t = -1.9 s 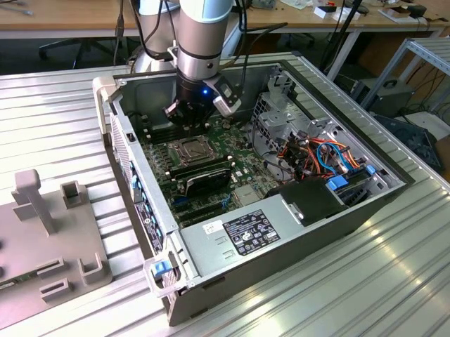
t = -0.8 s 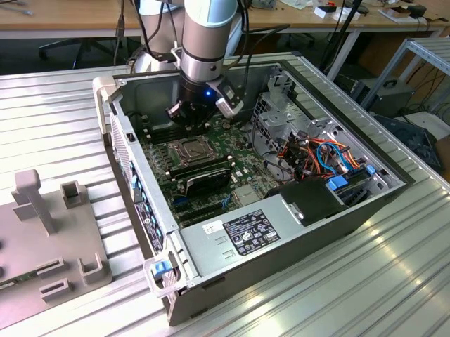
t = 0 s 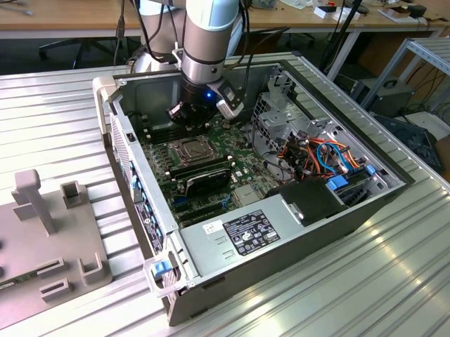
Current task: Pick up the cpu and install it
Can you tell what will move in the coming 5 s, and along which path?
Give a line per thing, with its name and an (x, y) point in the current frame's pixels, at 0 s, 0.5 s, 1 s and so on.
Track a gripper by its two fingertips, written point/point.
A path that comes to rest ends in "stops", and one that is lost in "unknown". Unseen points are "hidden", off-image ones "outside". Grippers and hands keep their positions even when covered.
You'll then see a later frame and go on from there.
gripper: (193, 133)/(193, 133) (193, 133)/(193, 133) (193, 133)/(193, 133) (193, 131)/(193, 132) (193, 131)/(193, 131) (194, 132)/(194, 132) (195, 133)/(195, 133) (196, 136)/(196, 136) (196, 141)/(196, 141) stops

